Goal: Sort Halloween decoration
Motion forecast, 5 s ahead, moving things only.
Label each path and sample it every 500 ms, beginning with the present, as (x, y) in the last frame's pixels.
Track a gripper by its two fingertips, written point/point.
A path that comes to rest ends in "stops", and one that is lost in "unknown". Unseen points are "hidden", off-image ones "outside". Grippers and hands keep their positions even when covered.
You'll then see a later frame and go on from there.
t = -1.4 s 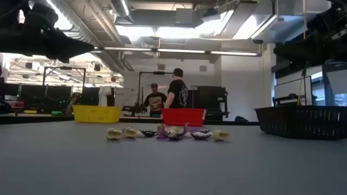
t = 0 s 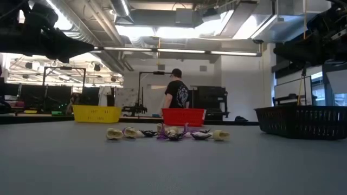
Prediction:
robot's right gripper: (275, 51)/(275, 51) (275, 51)/(275, 51) (277, 40)/(273, 43) (280, 25)/(270, 38) (269, 18)/(260, 31) (235, 23)/(226, 37) (206, 50)/(200, 62) (203, 93)/(197, 100) (209, 119)/(198, 118) (209, 124)/(198, 120) (209, 139)/(198, 133)

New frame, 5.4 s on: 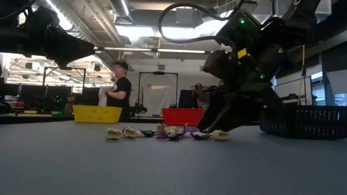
black toy spider: (202, 132) (202, 132) (202, 132) (202, 132) (202, 132) (202, 130) (201, 128) (193, 118) (183, 102) (183, 93) (192, 91)
robot's right gripper: (209, 140)/(199, 134) (208, 140)/(202, 136) (208, 140)/(202, 137) (208, 140)/(202, 137) (209, 141)/(202, 137) (208, 140)/(205, 138) (206, 139)/(206, 139) (194, 122)/(194, 122) (183, 102)/(183, 102) (186, 99)/(186, 99) (192, 92)/(192, 92)

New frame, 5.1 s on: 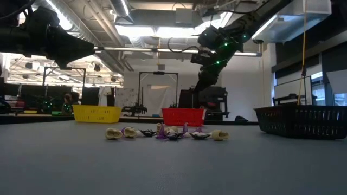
black toy spider: (194, 91) (196, 102) hidden hidden hidden hidden hidden hidden hidden hidden hidden
robot's left gripper: (94, 51)/(93, 47) (94, 51)/(93, 47) (94, 42)/(93, 37) (101, 29)/(99, 22) (119, 36)/(115, 29) (124, 50)/(116, 43) (119, 84)/(110, 78) (120, 115)/(111, 114) (120, 129)/(112, 130) (117, 135)/(108, 136) (117, 134)/(108, 136)
robot's right gripper: (194, 93)/(194, 93) (194, 100)/(194, 100) (194, 101)/(194, 99) (185, 96)/(185, 94) (189, 97)/(187, 95) (200, 100)/(198, 99) (205, 89)/(201, 89) stops

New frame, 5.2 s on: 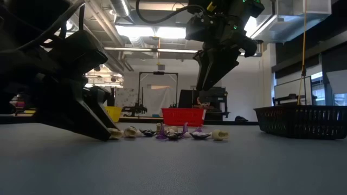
cream toy skull: (114, 134) (115, 133) (125, 104) (135, 74) (134, 58) (122, 70) (113, 83) hidden hidden hidden hidden
robot's left gripper: (117, 134)/(108, 136) (116, 133)/(114, 133) (124, 119)/(122, 118) (144, 63)/(144, 61) (133, 61)/(134, 60) (122, 71)/(123, 71) (105, 86)/(106, 86) (97, 90)/(98, 90) (94, 91)/(96, 91) (93, 91)/(96, 92) (114, 84)/(117, 83)
robot's right gripper: (204, 90)/(199, 90) (204, 90)/(199, 90) (204, 90)/(199, 90) (204, 90)/(198, 90) (203, 90)/(198, 90) (203, 90)/(198, 90) (202, 89)/(197, 90) (199, 87)/(194, 88) (199, 88)/(194, 88) (199, 87)/(194, 88) (204, 80)/(197, 85)

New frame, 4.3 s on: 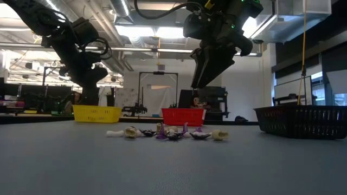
purple toy bat: (197, 131) (197, 131) (197, 131) (197, 131) (197, 131) (197, 131) (198, 131) (198, 131) (201, 131) (207, 131) (214, 129)
robot's left gripper: (93, 91)/(96, 92) (101, 89)/(105, 89) (125, 78)/(127, 76) (129, 70)/(129, 67) stops
robot's right gripper: (199, 88)/(194, 88) (202, 84)/(195, 86) (205, 82)/(197, 86) (201, 103)/(193, 104) (200, 128)/(192, 126) (201, 135)/(193, 132) (204, 136)/(196, 133) (202, 135)/(198, 134) (202, 135)/(198, 134) (206, 135)/(201, 133) (220, 133)/(214, 132)

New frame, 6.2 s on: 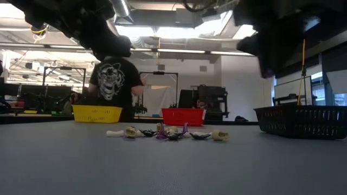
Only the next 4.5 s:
purple toy bat: (267, 74) (298, 91) (298, 93) hidden hidden hidden hidden hidden hidden hidden
robot's left gripper: (129, 54)/(128, 50) (127, 51)/(125, 46) (127, 51)/(126, 47) (129, 56)/(129, 50) (143, 63)/(143, 54) (128, 91)/(121, 84) (120, 116)/(110, 114) (121, 123)/(114, 122) (119, 126)/(111, 126) (117, 137)/(109, 140)
robot's right gripper: (276, 76)/(267, 78) (306, 94)/(297, 94) (308, 94)/(296, 94) (310, 94)/(292, 94) (310, 94)/(292, 94) (309, 94)/(292, 94) (306, 94)/(289, 94) stops

